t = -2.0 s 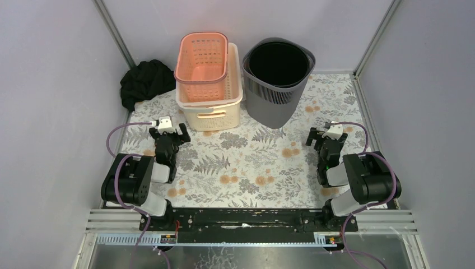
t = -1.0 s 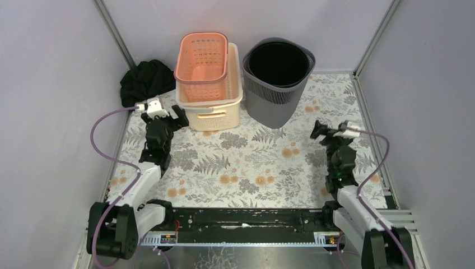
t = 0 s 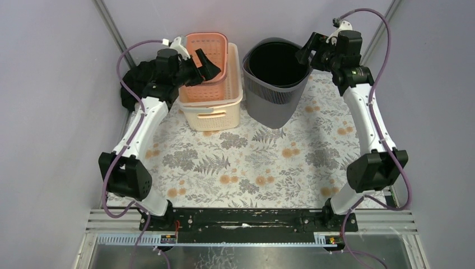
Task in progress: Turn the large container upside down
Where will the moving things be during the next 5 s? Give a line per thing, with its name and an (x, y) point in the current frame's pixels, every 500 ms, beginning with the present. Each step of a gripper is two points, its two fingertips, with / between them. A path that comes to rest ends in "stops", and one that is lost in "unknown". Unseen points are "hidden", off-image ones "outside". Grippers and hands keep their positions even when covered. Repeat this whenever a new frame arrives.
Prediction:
black round bin: (276, 79) (276, 79) (276, 79) (274, 79) (271, 77) (275, 58) (278, 47) (284, 68) (278, 127) (272, 137) (276, 137)
robot's left gripper: (203, 73)/(219, 66) (205, 63)/(227, 61) (202, 66)/(225, 64) (200, 63)/(224, 62) (200, 64)/(224, 63) (204, 50)/(227, 50) (197, 46)/(220, 45) (174, 61)/(197, 60) (179, 108)/(199, 107) (183, 132)/(203, 128) (183, 134)/(203, 130)
robot's right gripper: (297, 53)/(315, 58) (296, 53)/(311, 56) (300, 58)/(310, 59) (305, 60)/(307, 61) (303, 60)/(303, 60) (310, 42)/(310, 42) (318, 23)/(318, 23) (344, 52)/(344, 52) (319, 112)/(319, 112) (309, 122)/(309, 122) (305, 117)/(313, 120)

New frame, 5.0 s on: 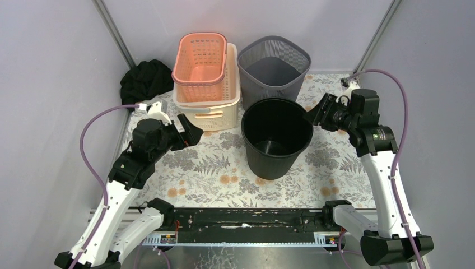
black round bin: (276, 137) (276, 137) (276, 137) (276, 137) (266, 136) (242, 140) (225, 149) (224, 149) (221, 145) (222, 146) (218, 145)
robot's left gripper: (183, 134)/(202, 130) (181, 124)/(201, 120) (169, 124)/(191, 118) (168, 127)/(190, 121) (167, 129)/(189, 123) (163, 123)/(185, 116) (169, 137)/(191, 131) (179, 143)/(198, 137) (184, 131)/(200, 124) (190, 112)/(205, 107) (176, 131)/(195, 124)
robot's right gripper: (305, 115)/(314, 119) (286, 100)/(307, 100) (242, 125)/(263, 120) (234, 133)/(247, 129) (238, 127)/(240, 127) (249, 127)/(250, 127) (246, 138)/(247, 139) (245, 141)/(245, 141) (244, 133)/(243, 135) (238, 141)/(239, 144) (238, 142)/(237, 142)

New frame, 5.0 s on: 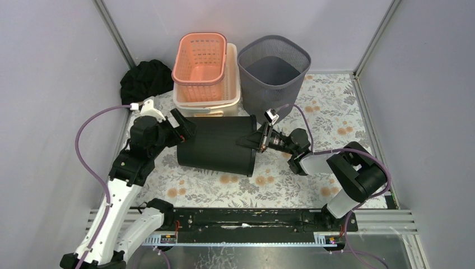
black round bin: (218, 145) (216, 145) (206, 138) (205, 138) (205, 137) (196, 137) (159, 133) (149, 130) (145, 126) (141, 110) (138, 95)
robot's left gripper: (177, 130)/(196, 123) (177, 133)/(194, 124) (173, 114)/(189, 106) (181, 110)/(196, 103) (181, 118)/(197, 111) (165, 111)/(183, 106) (163, 124)/(182, 118) (147, 143)/(167, 127) (145, 140)/(161, 123) (148, 122)/(163, 106) (151, 107)/(165, 92)
robot's right gripper: (238, 141)/(237, 142) (237, 143)/(237, 143) (225, 145)/(224, 148) (216, 158)/(222, 167) (229, 169)/(242, 173) (224, 149)/(236, 154) (174, 137)/(186, 141) (211, 142)/(224, 143) (253, 116)/(268, 117) (256, 76)/(278, 70) (250, 81)/(268, 73)

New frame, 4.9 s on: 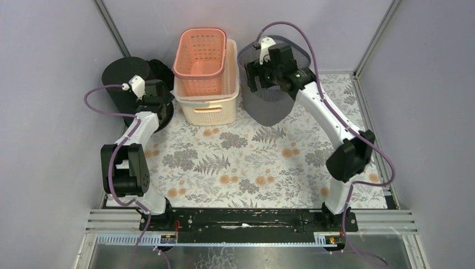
large grey slotted bin: (272, 79) (278, 81) (284, 92) (267, 135) (245, 146) (239, 147) (239, 147) (230, 144) (211, 138) (200, 135) (219, 132)
robot's left gripper: (150, 108)/(164, 93) (149, 95)/(164, 80) (164, 105)/(181, 93) (158, 113)/(177, 102) (157, 120)/(176, 110) (164, 125)/(182, 116) (176, 135)/(194, 129) (189, 143)/(203, 135) (185, 125)/(199, 115) (178, 105)/(193, 97) (193, 116)/(206, 108)
robot's right gripper: (250, 83)/(269, 74) (260, 79)/(265, 76) (267, 79)/(267, 79) (286, 117)/(286, 117) (268, 131)/(268, 131) (266, 128)/(267, 134) (266, 142)/(269, 145) (262, 143)/(262, 143) (255, 136)/(255, 136) (234, 140)/(233, 147) (257, 142)/(257, 154)

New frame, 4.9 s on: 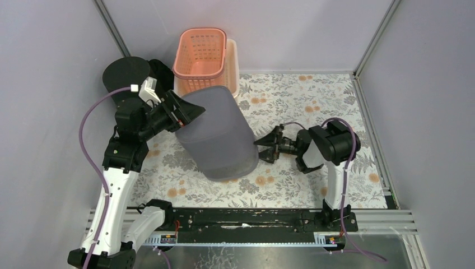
large grey slotted bin: (217, 132) (231, 131) (233, 130) (259, 120) (310, 85) (321, 76) (321, 74) (324, 73) stops
orange perforated basket: (200, 62) (200, 62) (200, 62) (200, 62) (200, 62) (200, 62) (200, 62) (200, 62) (200, 61) (200, 59) (191, 33)
robot's left gripper: (192, 115)/(205, 108) (198, 118)/(211, 112) (182, 139)/(197, 132) (224, 149)/(239, 146) (290, 101)/(307, 101) (261, 123)/(280, 125) (209, 92)/(231, 88) (200, 69)/(223, 66) (208, 62)/(230, 63) (220, 60)/(222, 60) (208, 35)/(211, 34)
robot's right gripper: (255, 142)/(254, 155) (268, 135)/(278, 143) (285, 137)/(300, 142) (293, 141)/(309, 145) (303, 147)/(321, 152) (304, 128)/(323, 136) (311, 103)/(325, 117) (341, 102)/(350, 119) (328, 106)/(339, 121) (319, 114)/(329, 128) (319, 112)/(330, 125)

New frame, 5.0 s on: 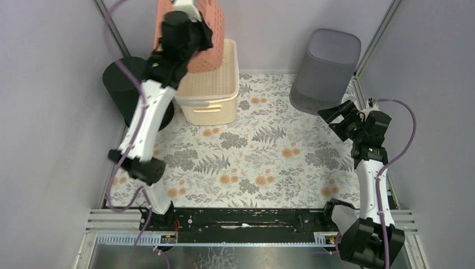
orange perforated basket: (191, 31) (225, 67) (251, 137) (259, 150) (261, 150) (259, 152) (260, 149) (276, 134) (285, 141) (288, 143) (308, 130)
robot's left gripper: (205, 30)/(208, 30) (229, 86)/(231, 85) (251, 152)/(252, 152) (250, 152)/(257, 148) (243, 152)/(260, 151) (245, 151)/(253, 151) (252, 150)/(260, 149) (273, 148)/(281, 146) (272, 161)/(280, 158) (254, 163)/(270, 160) (273, 137)/(290, 135)
robot's right gripper: (320, 111)/(330, 124) (327, 102)/(340, 112) (322, 116)/(336, 127) (312, 133)/(323, 145) (301, 140)/(307, 147) (281, 137)/(286, 144) (281, 136)/(283, 139) (291, 117)/(293, 119) (285, 128)/(287, 130) (283, 138)/(285, 141) (292, 135)/(298, 137)

